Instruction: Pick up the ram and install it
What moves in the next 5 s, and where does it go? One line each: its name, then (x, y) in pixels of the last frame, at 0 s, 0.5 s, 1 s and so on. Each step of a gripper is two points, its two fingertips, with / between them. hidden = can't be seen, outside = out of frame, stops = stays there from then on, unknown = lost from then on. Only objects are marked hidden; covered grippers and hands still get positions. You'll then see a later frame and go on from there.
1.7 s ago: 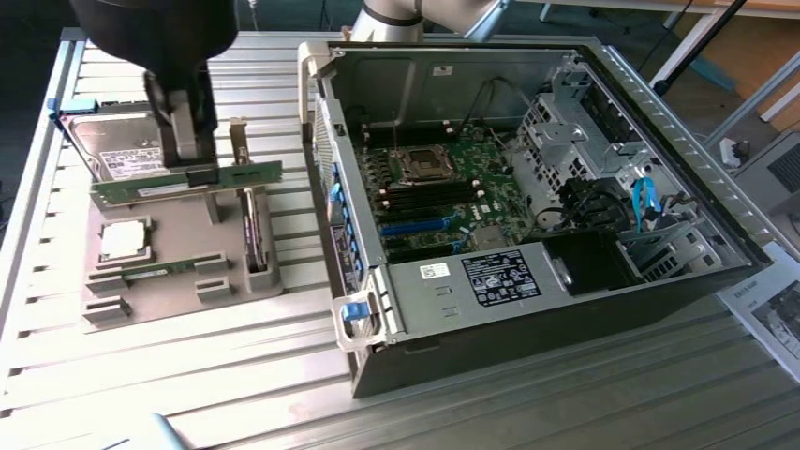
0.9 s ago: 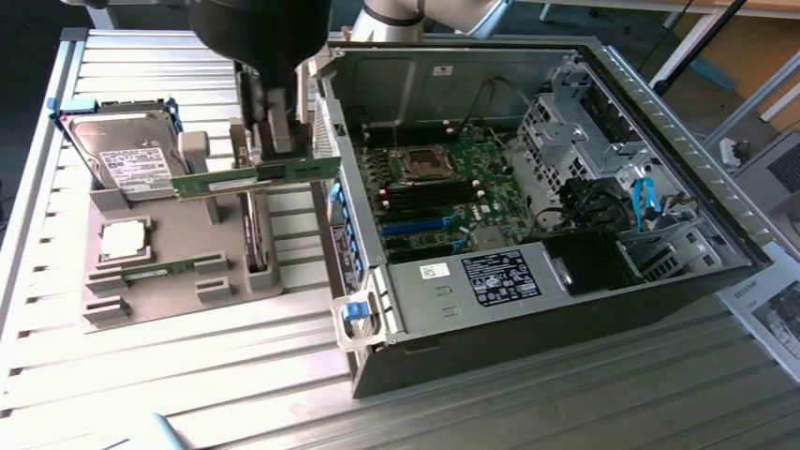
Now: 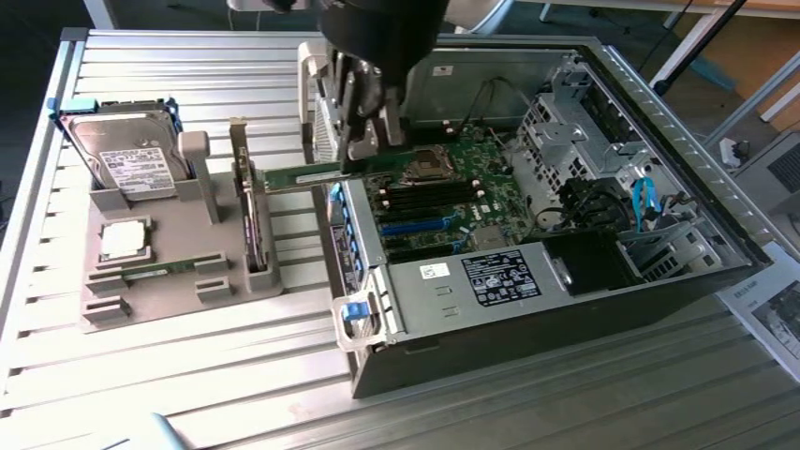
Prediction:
green RAM stick: (341, 171) (377, 168) (412, 164) (442, 161) (468, 159) (495, 157) (521, 155) (523, 156) (517, 159) (508, 162) (496, 160)
black robot gripper: (354, 172)/(352, 165) (389, 169)/(387, 162) (424, 166)/(422, 159) (453, 164)/(451, 156) (479, 161)/(477, 154) (504, 159)/(502, 152) (530, 157)/(527, 150) (531, 158)/(528, 151) (524, 160)/(522, 154) (517, 164)/(514, 158) (504, 163)/(502, 157)

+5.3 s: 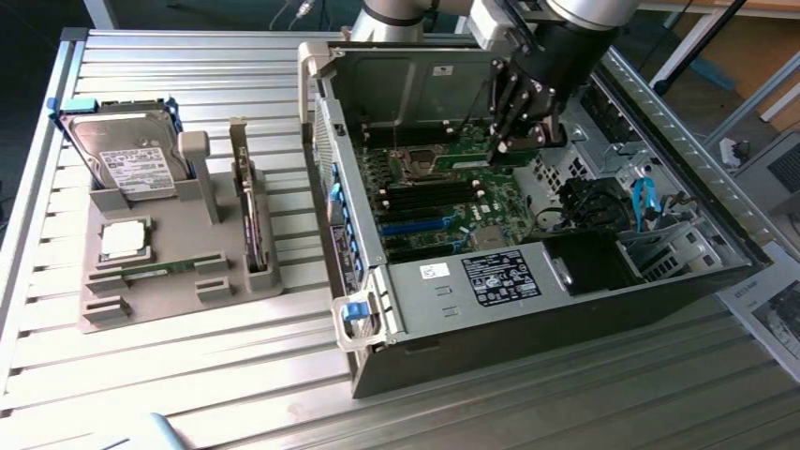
green RAM stick: (489, 159) (478, 158) (469, 159) (462, 163) (457, 169) (451, 175) (445, 181) (441, 186) (438, 189) stops
black robot gripper: (496, 161)/(494, 155) (485, 160)/(483, 154) (476, 161)/(474, 155) (470, 166)/(467, 159) (465, 171)/(462, 165) (459, 177)/(457, 171) (452, 184)/(451, 177) (449, 188)/(447, 181) (446, 190)/(445, 184) stops

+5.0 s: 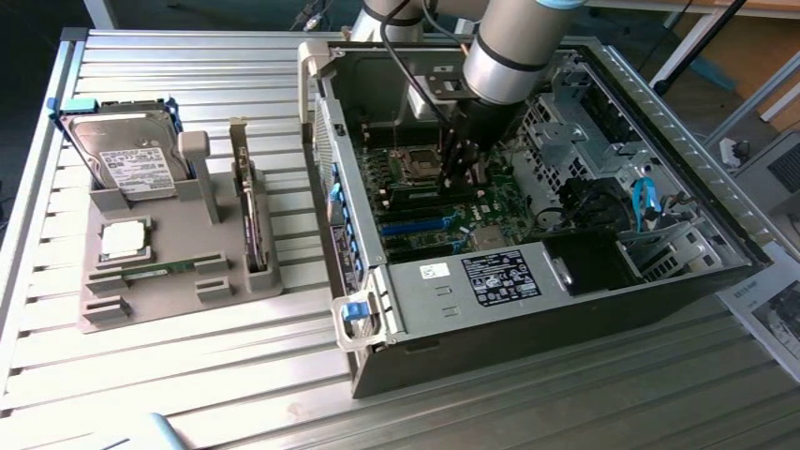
black robot gripper: (444, 193)/(442, 186) (444, 193)/(442, 186) (444, 193)/(443, 186) (446, 193)/(445, 186) (446, 193)/(445, 186) (446, 193)/(445, 186) (446, 194)/(445, 187) (446, 194)/(445, 188) (446, 195)/(445, 189) (449, 191)/(445, 180) (453, 180)/(449, 168)

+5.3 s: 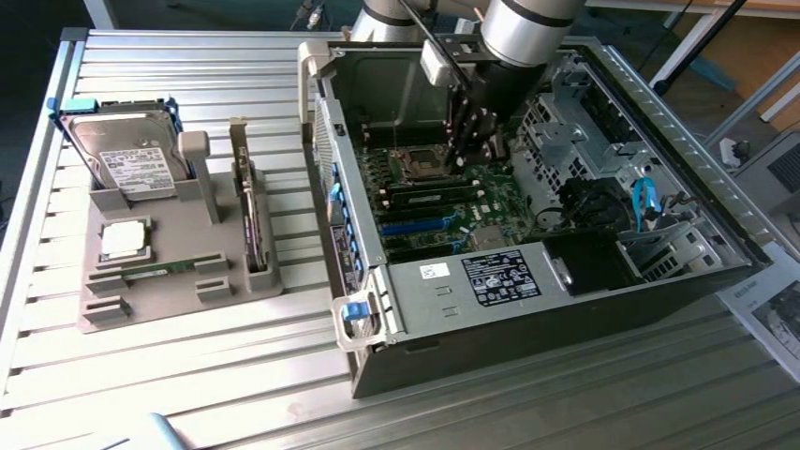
black robot gripper: (456, 172)/(451, 160) (469, 171)/(464, 158) (482, 169)/(477, 157) (495, 167)/(490, 155) (507, 166)/(502, 153) (515, 165)/(510, 153) (519, 164)/(515, 154) (508, 168)/(505, 160) (498, 171)/(495, 165) (488, 177)/(485, 172) (481, 183)/(479, 177)

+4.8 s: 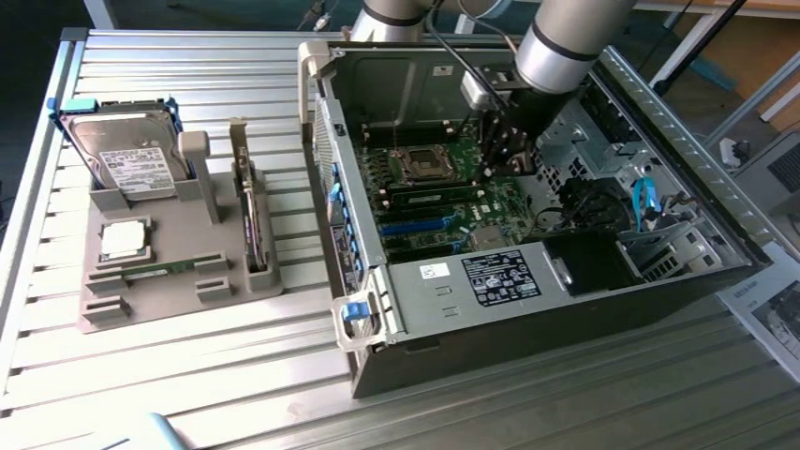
black robot gripper: (482, 181)/(480, 176) (481, 184)/(478, 179) (480, 186)/(478, 181) (471, 186)/(469, 181) (463, 186)/(460, 181) (454, 186)/(452, 181) (448, 188)/(446, 183) (442, 189)/(440, 184) stops

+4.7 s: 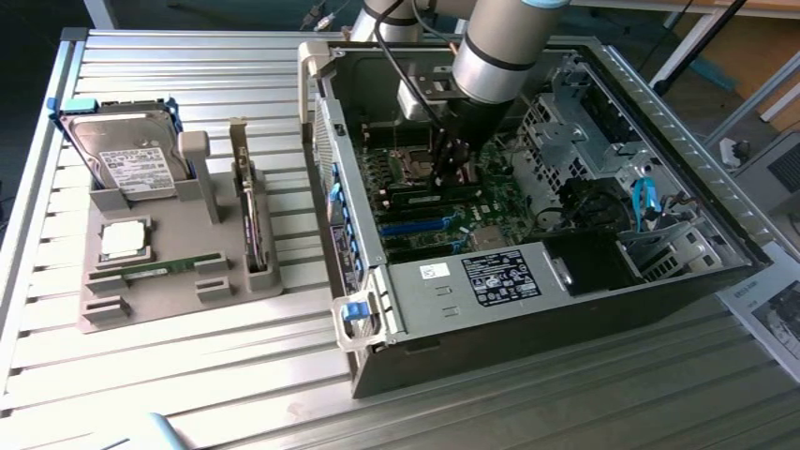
black robot gripper: (436, 191)/(435, 186) (437, 190)/(436, 185) (435, 189)/(434, 184) (429, 189)/(427, 184) (420, 191)/(419, 186) (410, 193)/(409, 188) stops

